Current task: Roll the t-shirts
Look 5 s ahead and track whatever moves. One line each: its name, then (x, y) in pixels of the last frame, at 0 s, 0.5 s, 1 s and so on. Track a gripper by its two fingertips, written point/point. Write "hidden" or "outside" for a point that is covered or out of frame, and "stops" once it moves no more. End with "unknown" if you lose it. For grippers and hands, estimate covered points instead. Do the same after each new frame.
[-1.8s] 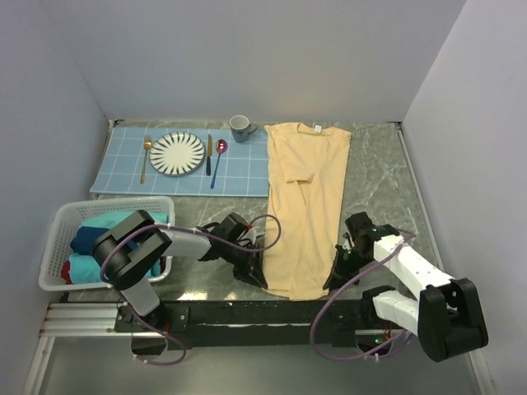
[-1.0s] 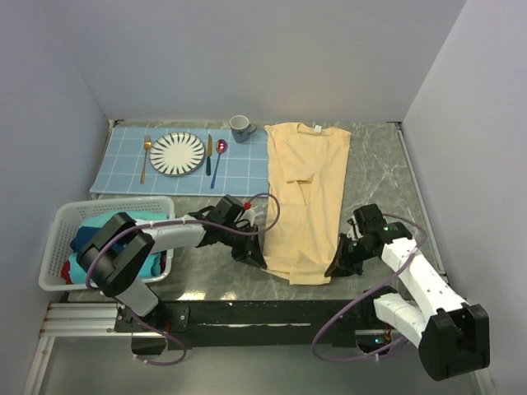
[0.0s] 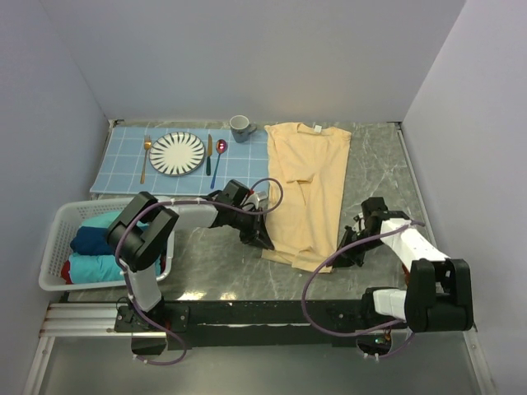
robot's left gripper: (273, 248)/(273, 248) (272, 246)/(272, 246) (264, 245)/(273, 243) (259, 228)/(261, 229) (259, 238)/(259, 238) (258, 230)/(258, 230) stops
robot's right gripper: (328, 265)/(328, 265) (329, 252)/(329, 252) (327, 243)/(334, 248) (334, 213)/(341, 210) (318, 257)/(318, 257) (309, 260)/(309, 260) (310, 259)/(310, 259) (315, 238)/(315, 238) (312, 250)/(312, 250) (316, 256)/(316, 256) (320, 241)/(320, 241)

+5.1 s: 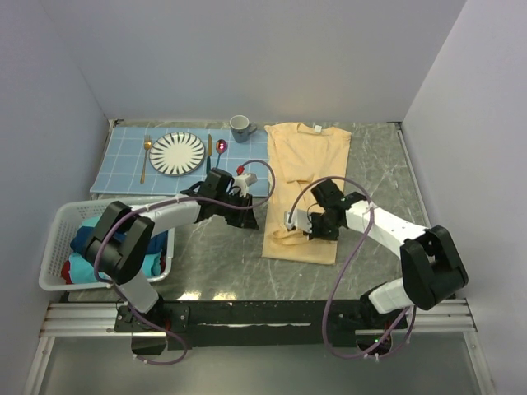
robot's left gripper: (256, 227)/(259, 228) (270, 241)/(274, 246) (268, 230)/(268, 251) (273, 246)/(270, 264) (280, 242)/(277, 256) (279, 245)/(277, 254) (280, 247)/(279, 253) (274, 252)/(273, 258) (275, 252)/(275, 259) (278, 251)/(278, 255) (274, 249)/(274, 250)
robot's right gripper: (322, 237)/(322, 237) (319, 232)/(320, 223) (319, 261)/(320, 237) (323, 264)/(323, 247) (322, 264)/(324, 243) (321, 262)/(321, 244) (323, 272)/(322, 254) (322, 271)/(321, 254) (321, 261)/(321, 245) (321, 257)/(321, 257) (323, 257)/(323, 257)

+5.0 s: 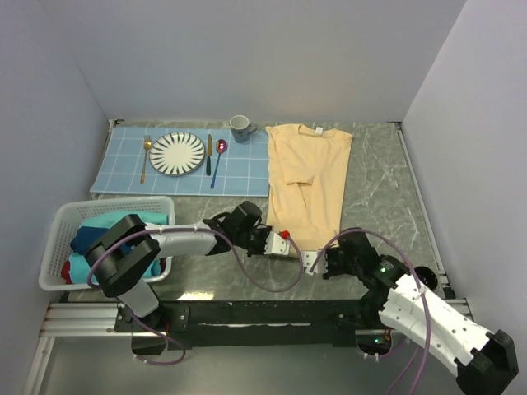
robot's left gripper: (275, 248)/(275, 249) (278, 243)/(277, 243) (274, 231)/(274, 231) (278, 223)/(278, 224) (277, 215)/(277, 216) (265, 213)/(265, 217) (275, 179)/(280, 188) (279, 203)/(285, 207) (283, 218)/(288, 223) (284, 203)/(290, 212) (290, 217)/(295, 229)
robot's right gripper: (323, 257)/(323, 257) (327, 257)/(327, 257) (326, 241)/(326, 241) (328, 238)/(328, 238) (329, 237)/(329, 237) (334, 232)/(334, 232) stops

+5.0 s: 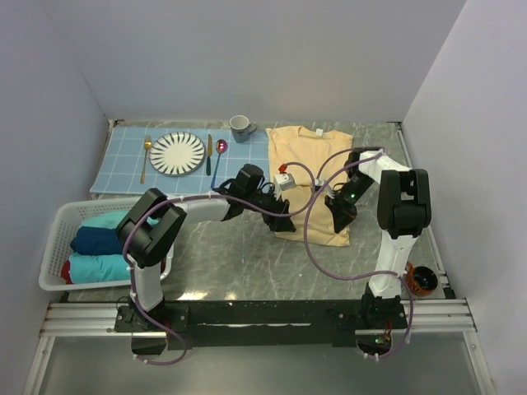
robot's left gripper: (290, 217)/(295, 229) (283, 219)/(283, 219) (282, 216)/(282, 216) (268, 214)/(273, 221) (286, 219)/(287, 239) (294, 223)/(294, 239) (292, 234)/(292, 236) (295, 232)/(295, 235) (295, 234)/(295, 235) (295, 230)/(295, 231) (294, 211)/(294, 212)
robot's right gripper: (336, 232)/(336, 232) (334, 229)/(334, 229) (330, 225)/(330, 225) (330, 225)/(330, 225) (330, 225)/(330, 225) (330, 225)/(330, 225) (332, 205)/(336, 201) (339, 238)/(344, 215) (328, 241)/(329, 218) (325, 231)/(325, 219) (326, 213)/(326, 212)

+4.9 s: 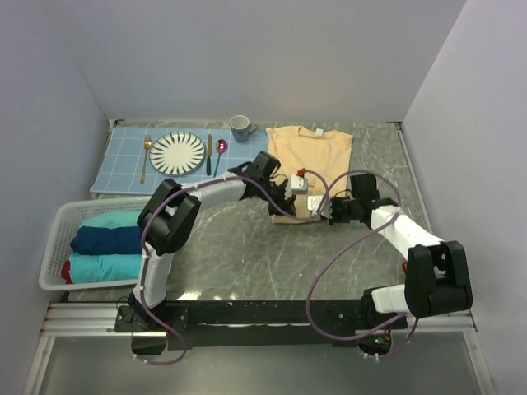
robot's left gripper: (295, 215)/(295, 216) (293, 212)/(293, 213) (292, 208)/(292, 208) (291, 203)/(293, 205) (280, 192)/(283, 210) (293, 213)/(294, 231) (299, 214)/(298, 222) (302, 215)/(301, 217) (301, 215)/(300, 217) (298, 215)/(298, 217) (293, 208)/(292, 211)
robot's right gripper: (325, 212)/(325, 211) (327, 220)/(327, 219) (326, 220)/(326, 219) (325, 220)/(325, 219) (326, 222)/(326, 222) (326, 225)/(327, 225) (326, 226)/(327, 226) (341, 222)/(346, 217) (335, 248)/(342, 224) (329, 235)/(331, 216) (325, 219)/(325, 218)

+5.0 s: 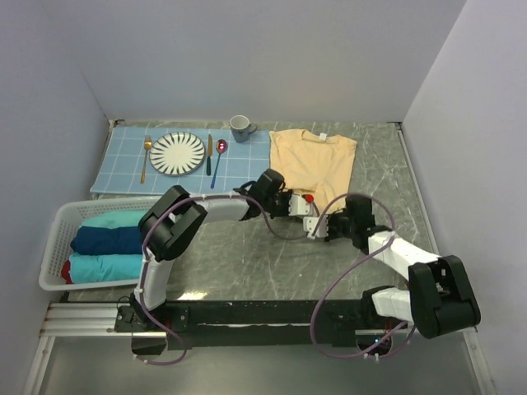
pale orange t-shirt: (313, 174) (315, 184) (316, 184) (316, 184) (316, 182) (318, 184) stops
robot's left gripper: (293, 209)/(292, 211) (291, 215)/(291, 216) (294, 208)/(294, 208) (291, 208)/(291, 208) (290, 203)/(290, 203) (265, 175)/(272, 194) (292, 204)/(293, 226) (298, 208)/(297, 216) (298, 214)/(298, 216) stops
robot's right gripper: (325, 219)/(325, 218) (335, 225)/(336, 223) (338, 219)/(339, 218) (336, 220)/(336, 220) (335, 216)/(336, 216) (338, 221)/(339, 221) (339, 221)/(340, 222) (339, 222)/(340, 222) (353, 217)/(362, 213) (341, 243)/(350, 219) (335, 231)/(338, 209)

